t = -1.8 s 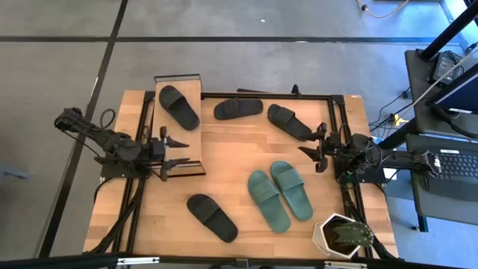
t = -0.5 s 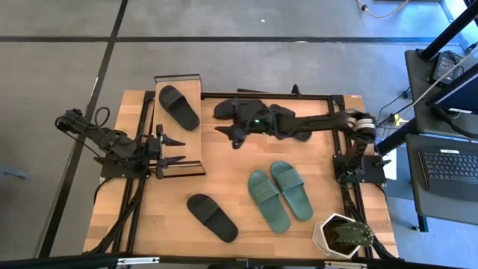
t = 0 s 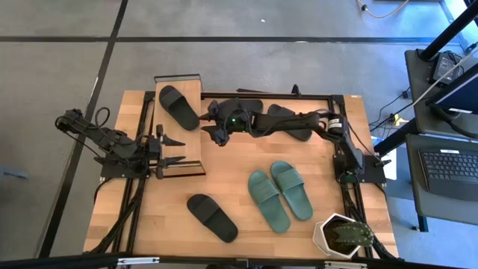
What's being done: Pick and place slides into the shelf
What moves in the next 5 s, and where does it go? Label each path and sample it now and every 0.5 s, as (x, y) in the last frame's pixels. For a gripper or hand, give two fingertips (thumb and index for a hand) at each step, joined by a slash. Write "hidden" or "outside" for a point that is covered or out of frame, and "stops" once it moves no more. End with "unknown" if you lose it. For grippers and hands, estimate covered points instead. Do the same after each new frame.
robot's right gripper: (201, 128)/(197, 119) (198, 131)/(195, 122) (197, 130)/(194, 120) (196, 129)/(193, 119) (196, 126)/(193, 119) (196, 127)/(194, 121) (194, 127)/(191, 120) (192, 125)/(190, 119) (192, 121)/(191, 119) (197, 114)/(196, 112) (199, 119)/(197, 117)

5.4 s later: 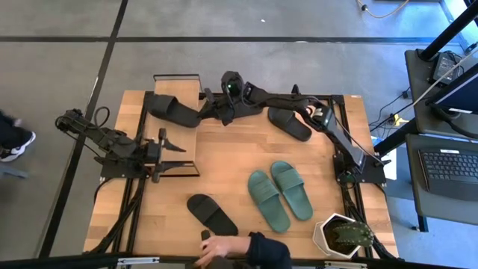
human hand: (201, 246)/(195, 265) (207, 235)/(203, 253) (206, 234)/(202, 253) (207, 232)/(203, 251) (206, 232)/(203, 251) (205, 233)/(203, 251) (205, 233)/(203, 251) (221, 239)/(223, 256) (237, 246)/(242, 260) (246, 250)/(254, 263) outside
robot's right gripper: (198, 117)/(197, 115) (205, 110)/(204, 108) (204, 113)/(203, 111) (202, 110)/(201, 108) (202, 114)/(201, 112) (202, 115)/(200, 112) (202, 115)/(199, 110) (199, 106)/(196, 99) (205, 93)/(204, 84) (224, 105)/(225, 97) (200, 130)/(198, 120)

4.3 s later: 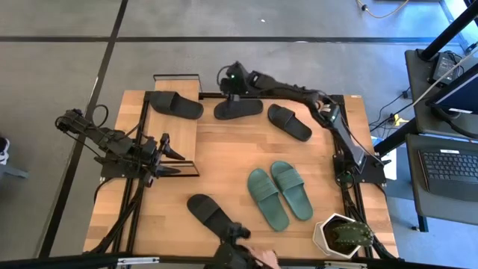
robot's right gripper: (225, 94)/(226, 85) (210, 122)/(206, 114) (196, 131)/(194, 121) (197, 127)/(197, 117) (199, 122)/(200, 113) (200, 127)/(200, 117) (216, 162)/(211, 152) (210, 203)/(205, 192) (212, 220)/(208, 210) (211, 211)/(209, 201) (209, 211)/(207, 201)

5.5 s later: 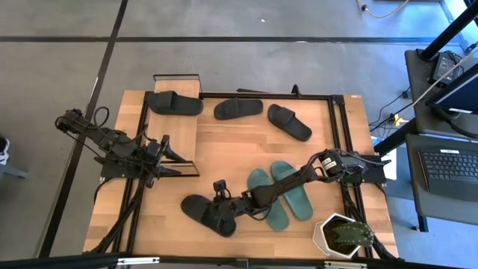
black slide sandal: (208, 215) (220, 174) (225, 135) (220, 105) (222, 92) (228, 91) (222, 85) (217, 88) stops
human hand: outside outside outside outside outside (269, 254)/(255, 261) (255, 235)/(244, 245) (248, 229)/(237, 238) stops
robot's left gripper: (185, 162)/(181, 173) (185, 162)/(181, 173) (185, 162)/(181, 173) (185, 162)/(181, 173) (185, 162)/(181, 173) (185, 162)/(181, 173) (185, 162)/(181, 173) (186, 157)/(183, 168) (179, 124)/(180, 136) (158, 78)/(166, 90) (154, 70)/(162, 81)
robot's right gripper: (207, 207)/(206, 206) (226, 179)/(226, 178) (223, 120)/(223, 119) (221, 90)/(221, 90) (226, 83)/(226, 83) (228, 80)/(228, 79) (221, 73)/(221, 73) (216, 82)/(216, 81) stops

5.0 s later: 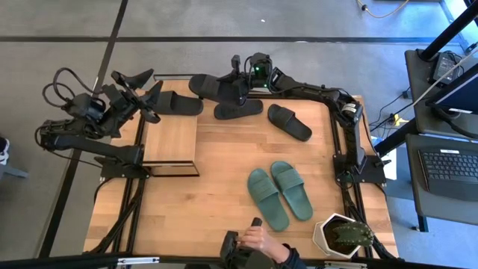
black slide sandal: (217, 89) (217, 89) (222, 97) (226, 102) (231, 103) (235, 105) (234, 105) (231, 102) (221, 98) (206, 94) (197, 87)
human hand: (247, 230)/(236, 239) (247, 230)/(236, 239) (250, 242)/(239, 253) (254, 250)/(243, 261) (258, 254)/(247, 265) (261, 258)/(251, 267) (262, 257)/(251, 264) (264, 255)/(253, 261) (267, 255)/(254, 260) (269, 257)/(254, 259) (270, 259)/(254, 259)
robot's left gripper: (154, 70)/(162, 81) (152, 67)/(162, 76) (181, 73)/(187, 83) (191, 82)/(193, 92) (201, 91)/(202, 102) (209, 97)/(208, 107) (209, 101)/(209, 103) (204, 97)/(204, 99) (194, 95)/(195, 96) (174, 92)/(175, 94) (171, 90)/(172, 92)
robot's right gripper: (217, 80)/(217, 80) (217, 80)/(217, 80) (215, 87)/(215, 86) (231, 90)/(230, 90) (231, 93)/(231, 93) (231, 93)/(231, 93) (232, 94)/(231, 93) (231, 91)/(230, 86) (233, 94)/(229, 77) (229, 92)/(226, 74) (235, 93)/(232, 76)

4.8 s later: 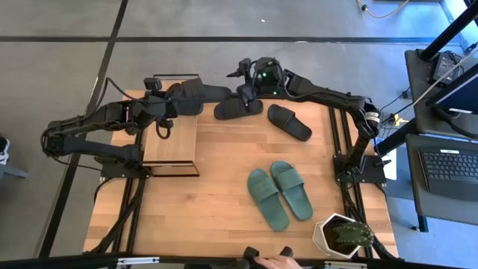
black slide sandal: (198, 91) (196, 81) (196, 84) (198, 86) (199, 87) (199, 85) (199, 76) (199, 66) (193, 64) (184, 69) (185, 73)
human hand: (270, 259)/(255, 259) (270, 259)/(254, 261) (271, 260)/(256, 260) (264, 259)/(249, 264) (265, 260)/(249, 266) (267, 261)/(253, 266) (267, 261)/(253, 266) (266, 261)/(254, 266) (258, 258)/(246, 263) (241, 248)/(232, 255) (238, 242)/(229, 249)
robot's left gripper: (172, 91)/(173, 93) (172, 91)/(173, 93) (171, 94)/(172, 95) (173, 96)/(174, 97) (174, 96)/(174, 98) (174, 95)/(175, 98) (174, 94)/(176, 101) (166, 94)/(173, 105) (152, 99)/(161, 108) (149, 108)/(155, 116) (152, 112)/(158, 120)
robot's right gripper: (230, 93)/(227, 76) (230, 89)/(228, 71) (229, 84)/(228, 67) (225, 90)/(223, 72) (225, 87)/(223, 78) (226, 84)/(225, 80) (226, 83)/(226, 80) (225, 76)/(225, 72) (220, 70)/(220, 67) (209, 74)/(209, 72) (208, 78)/(209, 76)

